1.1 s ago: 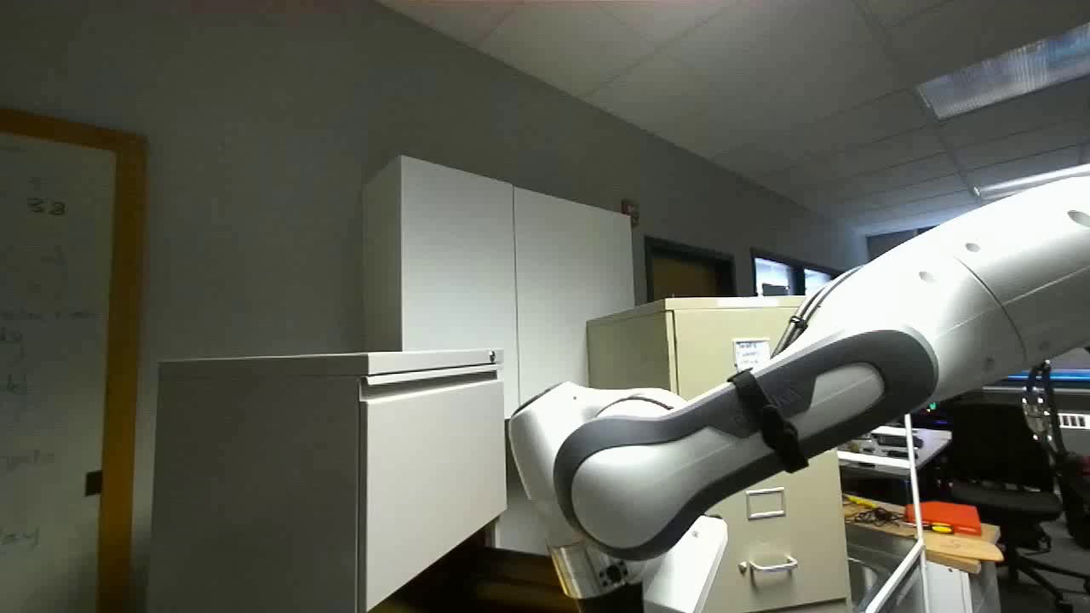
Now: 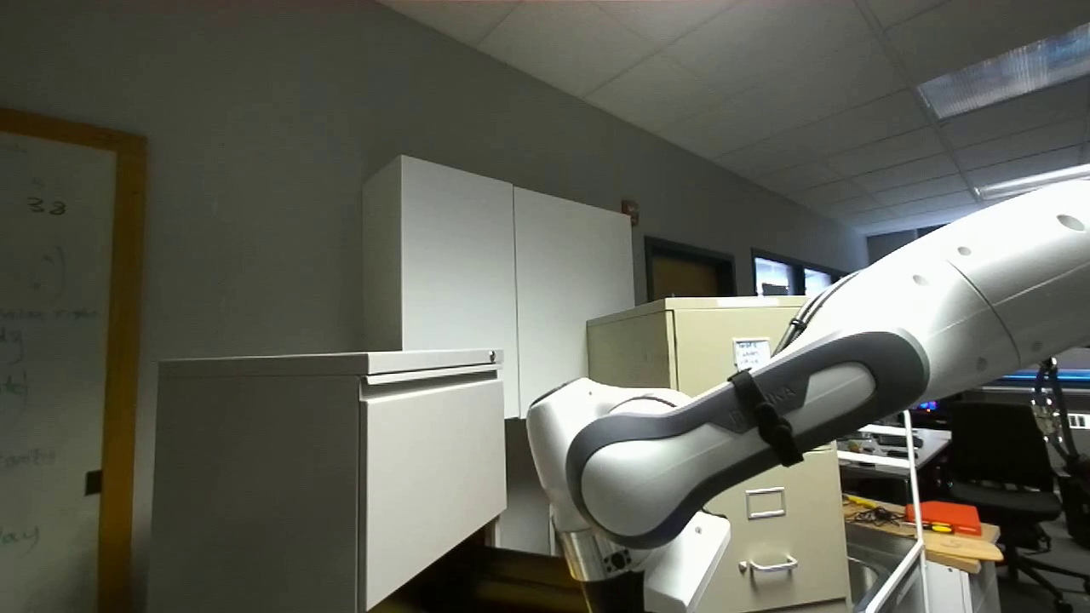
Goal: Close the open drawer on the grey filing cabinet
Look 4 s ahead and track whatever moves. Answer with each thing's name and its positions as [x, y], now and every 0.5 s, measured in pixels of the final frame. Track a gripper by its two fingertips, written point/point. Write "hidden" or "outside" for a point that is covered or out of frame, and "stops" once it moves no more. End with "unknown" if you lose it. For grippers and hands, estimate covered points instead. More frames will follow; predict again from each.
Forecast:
grey filing cabinet drawer: [519, 586] [519, 586] [519, 586] [518, 586] [512, 586] [492, 584] [471, 582] [451, 580] [439, 579]
gripper: outside outside outside outside [610, 594]/[610, 593] [564, 582]/[564, 582] [507, 582]/[507, 582] [447, 584]/[447, 583] [421, 585]/[420, 584]

